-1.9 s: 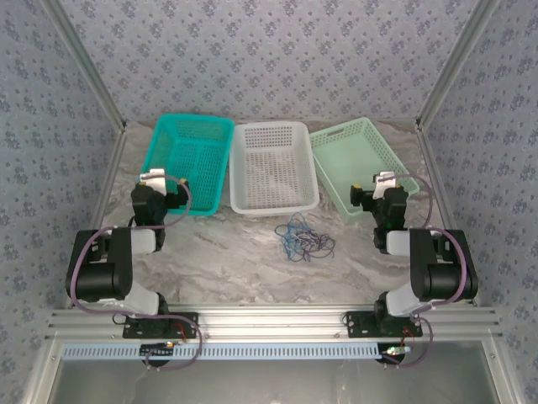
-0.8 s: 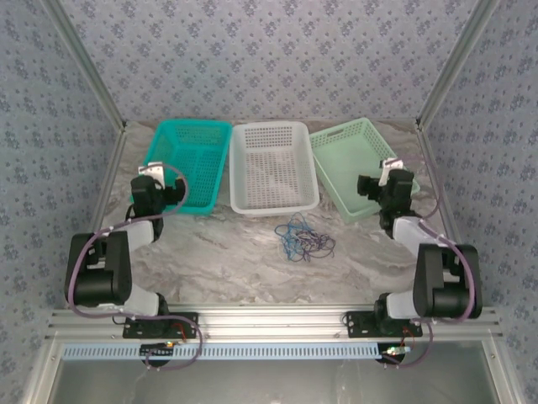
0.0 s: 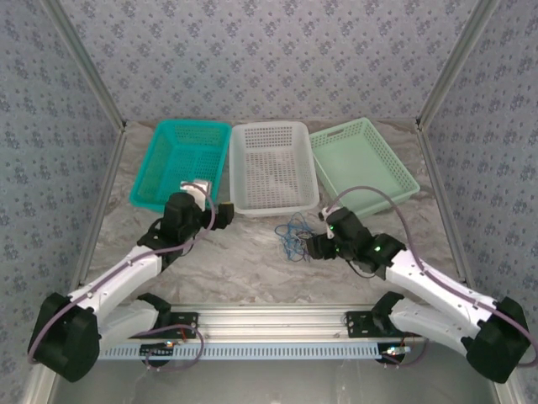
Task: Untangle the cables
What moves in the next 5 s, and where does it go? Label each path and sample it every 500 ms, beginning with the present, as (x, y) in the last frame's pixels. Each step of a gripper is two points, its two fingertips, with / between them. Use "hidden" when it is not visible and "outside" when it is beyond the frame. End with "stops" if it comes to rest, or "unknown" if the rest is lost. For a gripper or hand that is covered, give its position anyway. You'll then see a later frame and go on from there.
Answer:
purple cable: (314, 244) (314, 244) (314, 244) (303, 242) (296, 240) (291, 237) (293, 228) (308, 209) (313, 175) (301, 163) (290, 150)
purple cable: (311, 245) (311, 245) (311, 245) (301, 250) (295, 254) (288, 256) (278, 262) (276, 266) stops
purple cable: (316, 247) (316, 247) (316, 247) (305, 253) (296, 258) (289, 261) (281, 269) (278, 274) stops
blue cable: (293, 237) (293, 237) (293, 238) (288, 239) (285, 239) (281, 240) (277, 238) stops
white cable: (308, 242) (308, 242) (308, 242) (300, 247) (293, 250) (287, 251) (279, 253) (276, 255) stops
robot's left gripper: (200, 199)/(228, 203) (204, 207)/(231, 213) (208, 209)/(234, 216) (236, 215)/(258, 233) (259, 218)/(277, 242) (276, 212)/(294, 233) (277, 212)/(296, 227) (268, 217)/(288, 231) (257, 220)/(279, 233) (244, 220)/(268, 232) (241, 218)/(266, 230)
robot's right gripper: (311, 242)/(329, 237) (312, 242)/(329, 236) (311, 241)/(312, 241) (300, 241)/(300, 240) (289, 229)/(289, 229) (283, 229)/(283, 229) (294, 216)/(295, 216) (325, 187)/(326, 186) (342, 132)/(342, 132) (324, 97)/(325, 97) (298, 106)/(298, 106)

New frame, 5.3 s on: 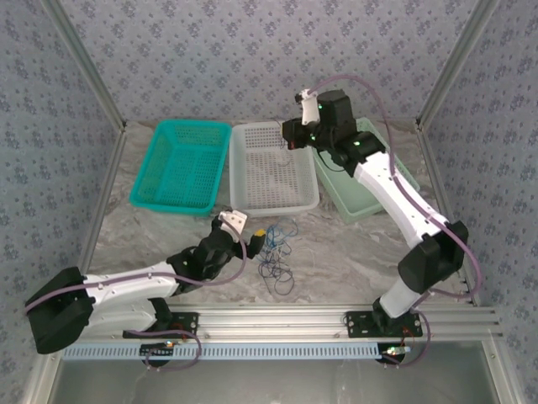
purple cable: (283, 143) (279, 156) (276, 170) (273, 178) stops
purple cable: (276, 266) (276, 266) (276, 266) (276, 266) (276, 266) (277, 263) (291, 251) (291, 250) (293, 247) (301, 235) (312, 222)
purple cable: (278, 274) (278, 274) (278, 274) (278, 274) (278, 273) (278, 273) (289, 266) (288, 266) (290, 268) (297, 272) (304, 268)
blue cable: (277, 239) (276, 239) (275, 239) (275, 239) (275, 239) (275, 239) (283, 242) (282, 242) (285, 244) (288, 256) (291, 257)
white cable: (274, 255) (274, 255) (274, 255) (274, 255) (274, 255) (274, 255) (284, 256) (284, 256) (287, 257) (293, 264) (298, 266)
robot's left gripper: (234, 218)/(260, 230) (230, 218)/(257, 230) (227, 217)/(256, 228) (226, 217)/(256, 226) (226, 217)/(255, 226) (226, 217)/(255, 226) (244, 213)/(270, 229) (275, 211)/(294, 236) (292, 211)/(307, 236) (292, 211)/(309, 233) (280, 211)/(300, 229)
robot's right gripper: (283, 127)/(284, 127) (273, 145)/(297, 139) (298, 237)/(313, 229) (290, 250)/(301, 244) (288, 250)/(294, 247) (294, 244)/(294, 244) (306, 235)/(306, 235) (301, 238)/(301, 238) (300, 237)/(300, 237) (315, 213)/(315, 212) (334, 194)/(334, 194)

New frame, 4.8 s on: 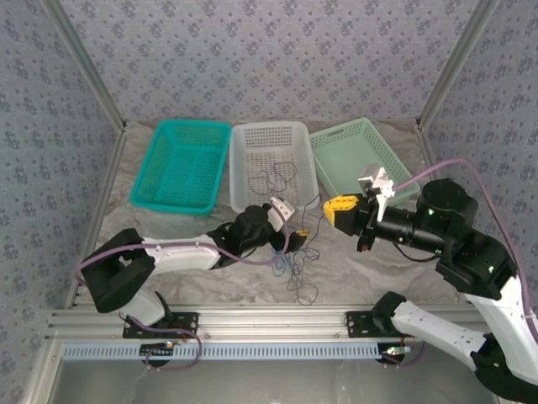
purple cable: (306, 229) (321, 210) (311, 204) (308, 197) (303, 191) (304, 185) (310, 178) (312, 170) (295, 161) (290, 156) (282, 150)
purple cable: (302, 277) (308, 255) (306, 254) (305, 252) (302, 251) (298, 253) (296, 257) (293, 261) stops
robot's left gripper: (286, 211)/(305, 231) (270, 207)/(293, 223) (263, 213)/(285, 231) (263, 214)/(284, 235) (278, 231)/(296, 251) (296, 220)/(312, 235) (294, 236)/(294, 236) (282, 233)/(283, 234) (265, 214)/(267, 216) (247, 181)/(250, 182) (242, 183)/(253, 189)
robot's right gripper: (324, 207)/(324, 206) (339, 185)/(340, 185) (325, 180)/(325, 180) (324, 169)/(325, 169) (319, 158)/(319, 158) (318, 156)/(318, 156) (349, 136)/(349, 135) (339, 115)/(339, 115) (309, 112)/(310, 111) (309, 104)/(310, 104) (292, 75)/(292, 75)

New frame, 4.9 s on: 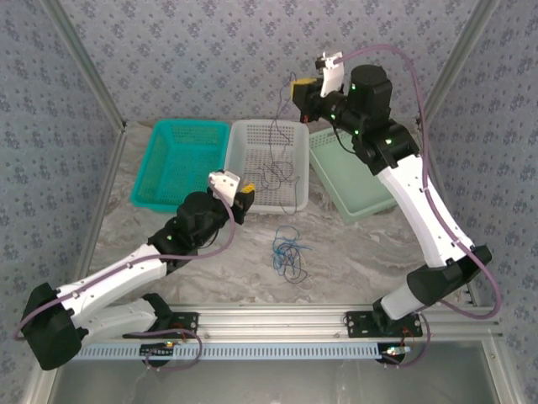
purple cable: (282, 147) (279, 159) (277, 167) stops
purple cable: (291, 262) (291, 262) (291, 262) (291, 262) (291, 260) (291, 252) (289, 236) (287, 229) (286, 225) (289, 226) (304, 234)
robot's left gripper: (245, 181)/(253, 185) (231, 191)/(248, 199) (221, 199)/(244, 208) (219, 205)/(244, 213) (219, 206)/(245, 213) (219, 206)/(245, 213) (238, 206)/(260, 218) (260, 213)/(279, 230) (264, 201)/(285, 217) (269, 193)/(291, 209) (263, 196)/(284, 206)
robot's right gripper: (293, 85)/(293, 85) (273, 99)/(274, 99) (276, 139)/(297, 134) (292, 228)/(305, 221) (284, 248)/(293, 243) (286, 249)/(286, 249) (290, 226)/(290, 226) (289, 218)/(290, 217) (285, 215)/(285, 215) (281, 214)/(281, 214) (295, 209)/(296, 208)

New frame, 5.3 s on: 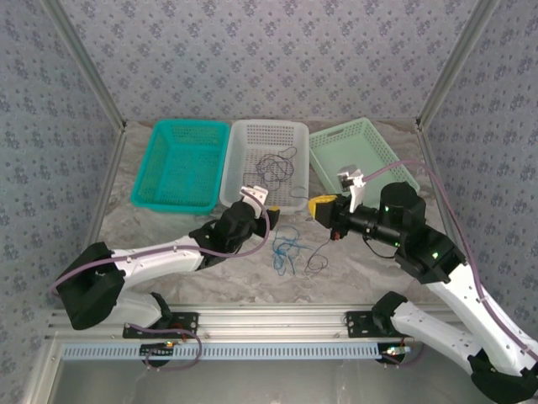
purple cable: (314, 239) (309, 226) (304, 214) (304, 205) (304, 196) (300, 187) (298, 178) (301, 167) (304, 156) (296, 152) (282, 153)
robot's left gripper: (260, 201)/(275, 208) (256, 204)/(274, 213) (274, 210)/(289, 224) (274, 212)/(290, 230) (258, 203)/(278, 223) (250, 204)/(272, 223) (257, 205)/(279, 227) (275, 202)/(292, 223) (285, 220)/(285, 220) (266, 217)/(267, 218) (258, 179)/(258, 179)
robot's right gripper: (310, 203)/(310, 203) (312, 196)/(312, 196) (312, 185)/(312, 184) (315, 167)/(315, 166) (316, 162)/(316, 162) (314, 156)/(314, 155) (310, 151)/(310, 151) (307, 149)/(307, 149) (327, 117)/(328, 117) (338, 86)/(338, 86) (298, 105)/(298, 105)

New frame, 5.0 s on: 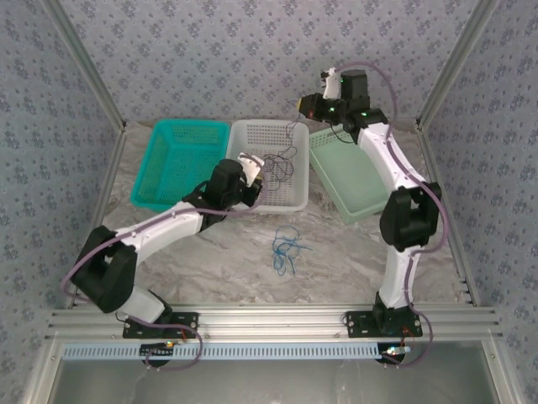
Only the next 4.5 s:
purple cable: (282, 153) (269, 172) stops
white cable: (300, 268) (300, 268) (300, 268) (300, 268) (300, 268) (300, 268) (300, 268) (302, 258) (299, 243) (295, 237)
robot's left gripper: (258, 178)/(258, 179) (239, 183)/(263, 197) (232, 178)/(261, 192) (233, 205)/(259, 216) (239, 206)/(264, 215) (240, 208)/(265, 217) (240, 207)/(265, 217) (240, 207)/(265, 217) (244, 209)/(267, 221) (264, 213)/(280, 230)
robot's right gripper: (298, 105)/(298, 105) (279, 123)/(296, 129) (294, 137)/(313, 137) (317, 241)/(332, 237) (313, 255)/(327, 253) (307, 271)/(321, 270) (302, 274)/(315, 276) (307, 262)/(308, 262) (305, 232)/(305, 232) (298, 223)/(298, 223)

